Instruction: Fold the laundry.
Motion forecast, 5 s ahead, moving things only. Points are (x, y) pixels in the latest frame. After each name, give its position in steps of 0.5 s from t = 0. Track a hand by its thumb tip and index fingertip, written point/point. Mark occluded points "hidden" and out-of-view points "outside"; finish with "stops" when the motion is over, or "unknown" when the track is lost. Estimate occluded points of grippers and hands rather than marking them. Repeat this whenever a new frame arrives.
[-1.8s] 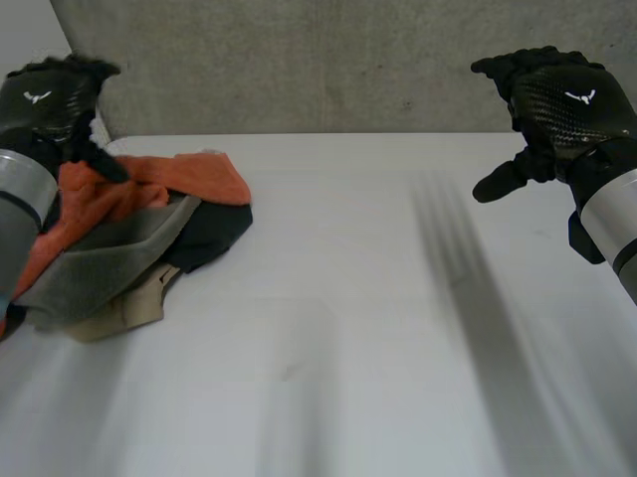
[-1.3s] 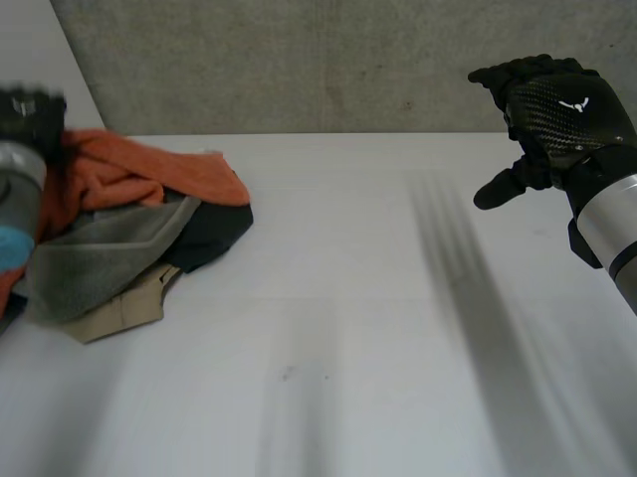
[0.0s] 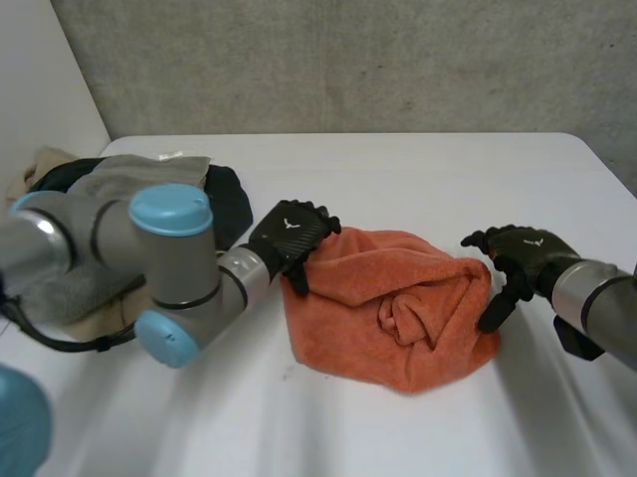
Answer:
orange towel: (388, 306) (395, 125) (382, 149) (363, 256) (355, 221) (313, 229) (300, 207) (337, 277) (317, 280) (325, 327) (345, 370)
yellow and black reacher tool: hidden hidden hidden (603, 161) (501, 25) (587, 107) hidden hidden (525, 202) hidden hidden
left robot hand: (302, 291)/(337, 229) outside outside (259, 299)/(278, 270) (251, 232)/(269, 202) (242, 188)/(262, 156) (190, 165)/(204, 135) (215, 198)/(231, 168) (221, 212)/(238, 182) (244, 247)/(263, 215) (251, 240)/(270, 208)
right robot hand: (484, 327)/(464, 242) (523, 112)/(517, 76) (512, 151)/(491, 101) (480, 306)/(440, 219) (483, 280)/(449, 199) (454, 248)/(389, 192) (476, 141)/(451, 107) (504, 246)/(464, 196) (499, 290)/(458, 230) (436, 261)/(378, 207) (451, 290)/(392, 221)

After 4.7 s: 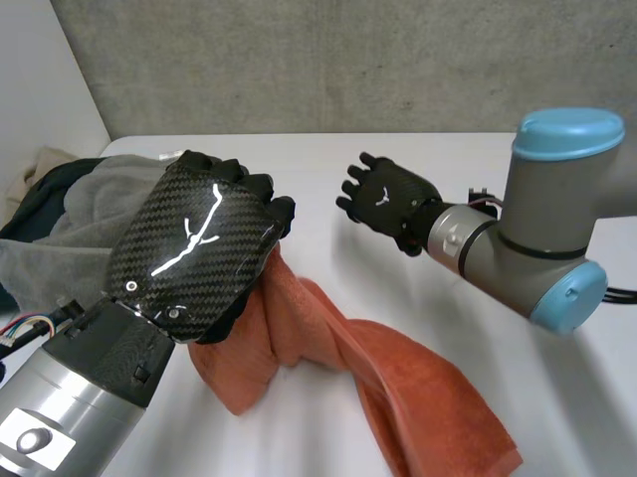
orange towel: (348, 370) (343, 370) (343, 369) (343, 368) (344, 361) (349, 330) (354, 317) (356, 316) (357, 317) (358, 317) (358, 307)
left robot hand: (261, 268)/(281, 235) (245, 224)/(264, 193) (241, 225)/(260, 195) (238, 227)/(255, 197) (233, 228)/(250, 199) (224, 227)/(242, 197) (232, 223)/(250, 193) (239, 215)/(257, 186) (238, 216)/(256, 187) stops
right robot hand: (410, 251)/(339, 203) (474, 312)/(421, 232) (461, 309)/(409, 230) (447, 306)/(397, 229) (436, 291)/(390, 222) (429, 231)/(406, 196) (479, 234)/(454, 175) (484, 384)/(419, 316) (474, 391)/(436, 352) (468, 397)/(452, 380) (510, 345)/(495, 332)

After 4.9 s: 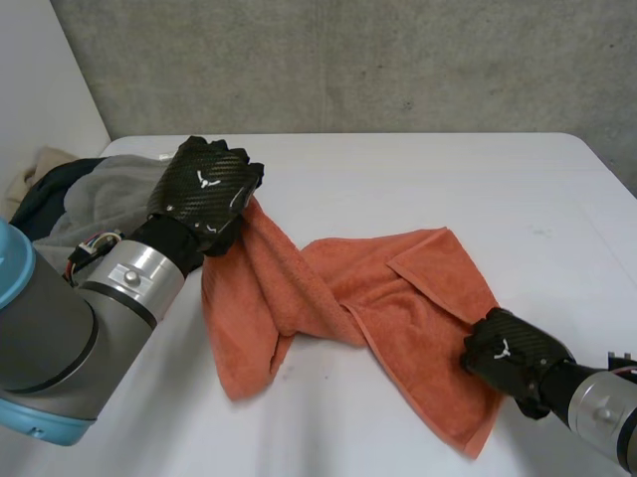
orange towel: (358, 313) (356, 285) (385, 217) (408, 171) (408, 218) (408, 236) (408, 236) (408, 236) (387, 221) (393, 219) (402, 74)
left robot hand: (237, 219)/(255, 190) (225, 223)/(243, 194) (223, 187)/(238, 161) (224, 166)/(239, 141) (241, 201)/(257, 176) (246, 211)/(262, 185) (245, 209)/(261, 182) (245, 209)/(261, 182) (230, 191)/(246, 161) (218, 262)/(238, 231) outside
right robot hand: (481, 370)/(465, 358) (627, 245)/(614, 227) (612, 199)/(600, 181) (597, 184)/(583, 161) (580, 297)/(557, 245) (548, 330)/(531, 284) (531, 327)/(519, 289) (526, 316)/(516, 285) (567, 259)/(554, 238) (629, 268)/(587, 231) outside

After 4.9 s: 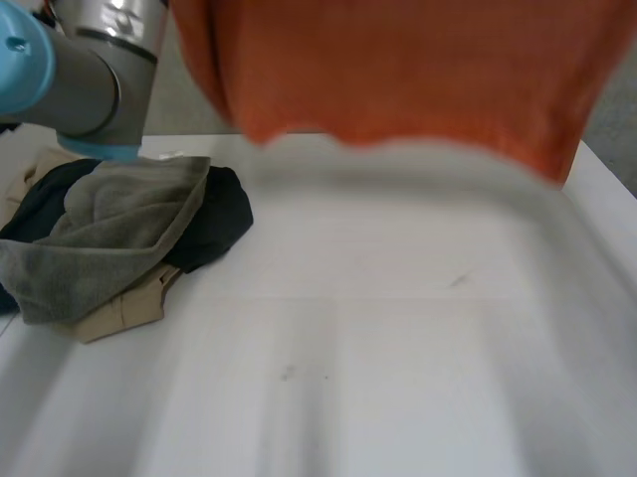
orange towel: (403, 55) (400, 149) (382, 223) (378, 241) (378, 241) (388, 254) (408, 280) (416, 288) (416, 278) (423, 279) (435, 284)
left robot hand: outside (243, 159)/(261, 129) (225, 241)/(246, 195) (212, 275)/(234, 228) (204, 281)/(227, 244) (191, 298)/(214, 270) (189, 308)/(212, 276) (228, 252)/(253, 207) (243, 249)/(273, 174) (238, 266)/(269, 186) (229, 260)/(260, 175)
right robot hand: outside (579, 171)/(565, 141) (570, 260)/(555, 238) (567, 283)/(551, 264) (564, 286)/(549, 268) (592, 298)/(581, 277) (629, 291)/(618, 264) (602, 237)/(581, 202) (599, 251)/(579, 200) (635, 318)/(614, 268) (501, 223)/(459, 179)

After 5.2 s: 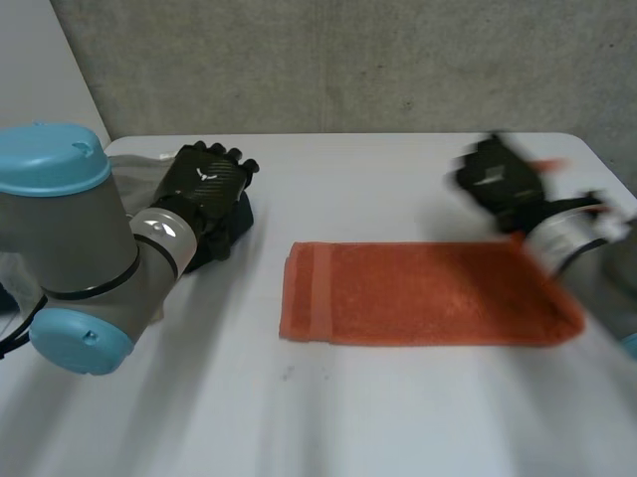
orange towel: (438, 286) (396, 291) (396, 291) (396, 291) (392, 292) (374, 297) (366, 299) (366, 299) (366, 299) (369, 286) (436, 247)
left robot hand: (223, 255)/(254, 167) (233, 255)/(265, 166) (252, 275)/(286, 187) (236, 281)/(270, 191) (251, 273)/(284, 182) (245, 258)/(274, 163) (304, 284)/(331, 199) (359, 294)/(408, 209) (381, 274)/(469, 179) (384, 277)/(480, 181) (389, 265)/(491, 161)
right robot hand: (501, 223)/(459, 179) (434, 274)/(382, 193) (515, 290)/(487, 231) (467, 300)/(444, 228) (482, 321)/(469, 294) (383, 324)/(339, 266) (387, 315)/(351, 238) (416, 327)/(397, 244) (417, 358)/(403, 272) (430, 310)/(415, 258) (578, 214)/(573, 183)

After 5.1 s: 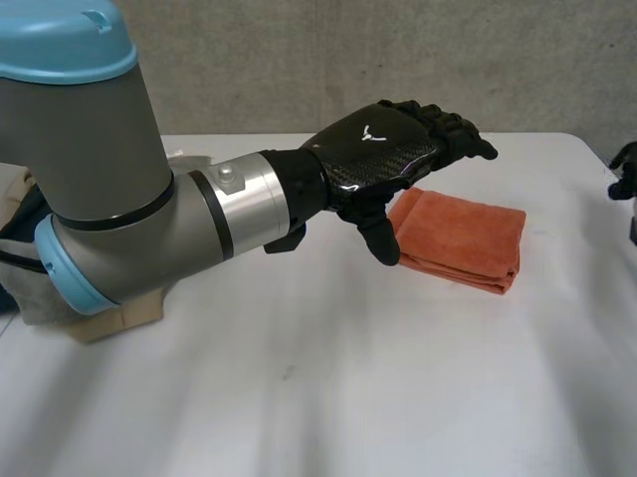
orange towel: (453, 238) (453, 238) (454, 236) (500, 212) (573, 187) (587, 199) stops
gray towel: (105, 236) (105, 236) (105, 236) (105, 236) (105, 236) (105, 236) (105, 236) (139, 176) (368, 310) (423, 347) (423, 347)
dark navy garment: (124, 227) (124, 227) (124, 227) (124, 227) (124, 227) (124, 227) (124, 227) (124, 227) (124, 227) (124, 227) (108, 215)
left robot hand: (390, 261)/(494, 155) (384, 277)/(481, 177) (383, 288)/(477, 190) (379, 290)/(471, 194) (375, 280)/(464, 182) (371, 248)/(456, 145) (145, 220)/(170, 157) (154, 87)/(153, 49) (397, 237)/(447, 143) (219, 191)/(256, 130) (167, 225)/(181, 191)
right robot hand: (614, 194)/(612, 166) (530, 249)/(507, 182) (520, 253)/(490, 203) (554, 216)/(541, 188) (607, 192)/(617, 167) outside (480, 301)/(430, 221) (495, 300)/(448, 217) (572, 258)/(547, 164) (507, 332)/(452, 240) (479, 374)/(421, 284)

